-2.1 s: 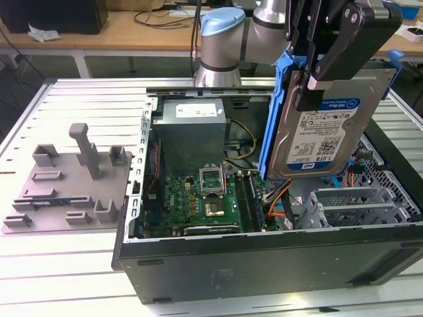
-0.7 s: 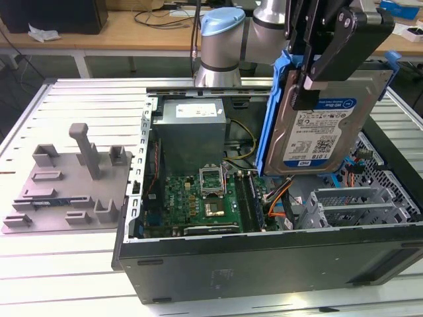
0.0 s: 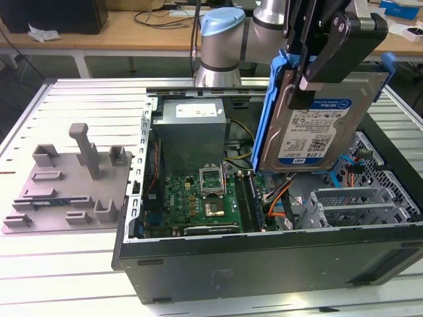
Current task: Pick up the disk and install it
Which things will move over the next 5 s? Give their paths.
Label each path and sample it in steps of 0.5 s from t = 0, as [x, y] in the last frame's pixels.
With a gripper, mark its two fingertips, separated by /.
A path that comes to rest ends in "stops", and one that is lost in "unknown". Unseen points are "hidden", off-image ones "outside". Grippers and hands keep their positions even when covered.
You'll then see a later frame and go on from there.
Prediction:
hard disk in blue caddy: [317, 116] [316, 117] [316, 118] [318, 118] [325, 119] [336, 121] [353, 124] [373, 128] [397, 133] [403, 134] [406, 134]
gripper: [292, 90]/[299, 105] [290, 91]/[297, 106] [290, 91]/[297, 106] [292, 92]/[299, 107] [298, 92]/[306, 108] [311, 94]/[319, 110] [326, 96]/[335, 112] [345, 101]/[355, 118] [365, 105]/[377, 122] [381, 106]/[394, 123] [385, 107]/[399, 123]

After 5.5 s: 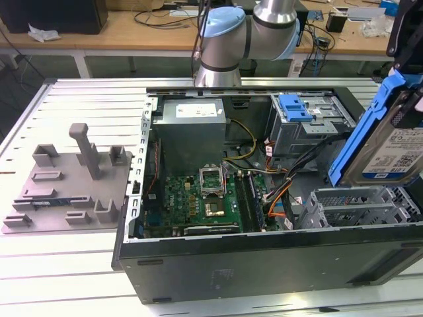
hard disk in blue caddy: [408, 133] [406, 134] [404, 135] [402, 136] [400, 137] [398, 141] [397, 144] [396, 148] [394, 151] [392, 153] [390, 156]
gripper: [388, 107]/[401, 123] [384, 105]/[397, 121] [382, 108]/[394, 123] [380, 110]/[392, 126] [378, 112]/[390, 128] [377, 115]/[388, 131] [376, 119]/[388, 136] [375, 123]/[387, 139] [373, 125]/[385, 141] [372, 128]/[383, 144] [370, 130]/[381, 147]

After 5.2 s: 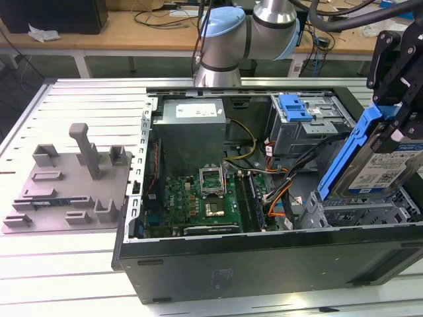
hard disk in blue caddy: [389, 157] [387, 160] [385, 162] [383, 164] [382, 166] [379, 169] [377, 171] [374, 174] [371, 176] [368, 179] [365, 182]
gripper: [369, 131]/[381, 148] [368, 134]/[379, 150] [366, 137]/[377, 153] [364, 140]/[375, 156] [363, 142]/[373, 158] [361, 145]/[371, 161] [359, 147]/[369, 164] [358, 150]/[367, 166] [356, 153]/[365, 169] [353, 157]/[362, 173] [351, 161]/[360, 177]

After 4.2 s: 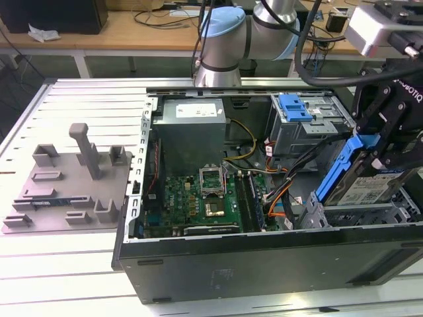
hard disk in blue caddy: [370, 178] [367, 180] [364, 184] [360, 187] [343, 206] [336, 214] stops
gripper: [354, 155]/[364, 171] [352, 159]/[361, 175] [350, 163]/[359, 179] [347, 166]/[356, 182] [346, 164]/[358, 186] [345, 163]/[359, 187] [345, 163]/[359, 187] [345, 163]/[359, 187] [344, 162]/[358, 186] [342, 160]/[357, 180] [342, 160]/[359, 177]

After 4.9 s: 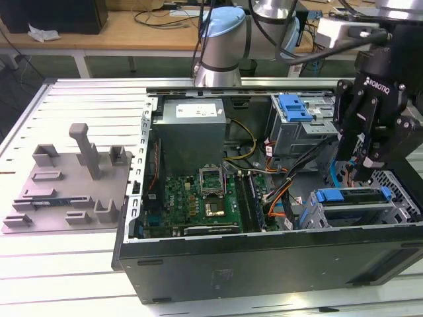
gripper: [342, 159]/[358, 177] [343, 159]/[361, 175] [344, 156]/[363, 168] [343, 148]/[361, 157] [340, 136]/[358, 144] [344, 129]/[361, 136] [354, 126]/[372, 131] [366, 125]/[384, 131] [376, 126]/[395, 131] [373, 128]/[391, 133] [369, 130]/[385, 135]

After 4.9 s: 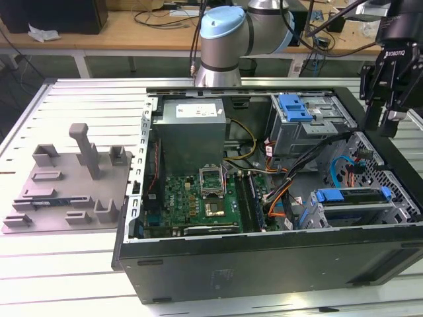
gripper: [370, 129]/[386, 135] [366, 131]/[381, 136] [362, 131]/[376, 136] [362, 133]/[376, 138] [361, 134]/[374, 139] [360, 136]/[374, 141] [361, 138]/[374, 144] [360, 139]/[373, 144] [361, 141]/[370, 145] [362, 143]/[370, 146] [363, 146]/[371, 150]

